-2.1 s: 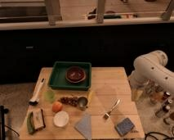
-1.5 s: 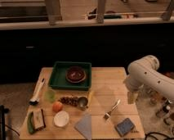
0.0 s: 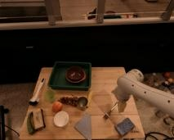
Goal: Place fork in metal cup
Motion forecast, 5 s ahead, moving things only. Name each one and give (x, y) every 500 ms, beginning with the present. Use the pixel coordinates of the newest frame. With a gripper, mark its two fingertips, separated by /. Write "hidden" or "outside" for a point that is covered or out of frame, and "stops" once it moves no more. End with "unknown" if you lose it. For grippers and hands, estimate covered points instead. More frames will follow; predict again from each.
silver fork: (112, 110) (112, 110) (112, 110) (112, 110) (112, 110) (112, 110) (112, 110) (112, 110) (112, 108) (110, 107) (108, 105)
robot's right gripper: (120, 112)/(113, 94) (119, 115)/(111, 97) (117, 116)/(110, 99) (117, 117)/(110, 100) (117, 117)/(110, 100) (116, 116)/(110, 99) (116, 116)/(110, 99) (115, 114)/(111, 103) (113, 109)/(112, 108) stops

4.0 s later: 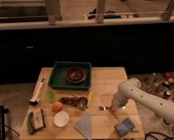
silver fork: (112, 108) (110, 107) (108, 105) (106, 104) (104, 103) (101, 101) (99, 100) (97, 99) (95, 97) (92, 97) (89, 96)
robot's right gripper: (113, 109)/(112, 108) (112, 109)/(112, 108) (113, 108)/(112, 107) (114, 104)/(114, 103) (116, 102)/(115, 101) (112, 100)/(112, 99) (107, 99)/(106, 98) (102, 98)/(102, 96) (96, 95)/(96, 94) (92, 95)/(91, 94) (88, 95)/(87, 94)

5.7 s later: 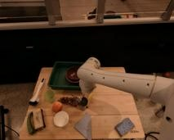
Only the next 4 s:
silver fork: (85, 96) (84, 96) (84, 96) (83, 97) (83, 98) (83, 99) (83, 100) stops
robot's right gripper: (85, 96)/(84, 95) (84, 96)/(83, 95) (83, 96)/(82, 96) (83, 97)/(82, 96) (82, 98)/(81, 98) (81, 100)/(80, 99) (82, 101)/(81, 100) (83, 102)/(81, 100) (88, 105)/(78, 97)

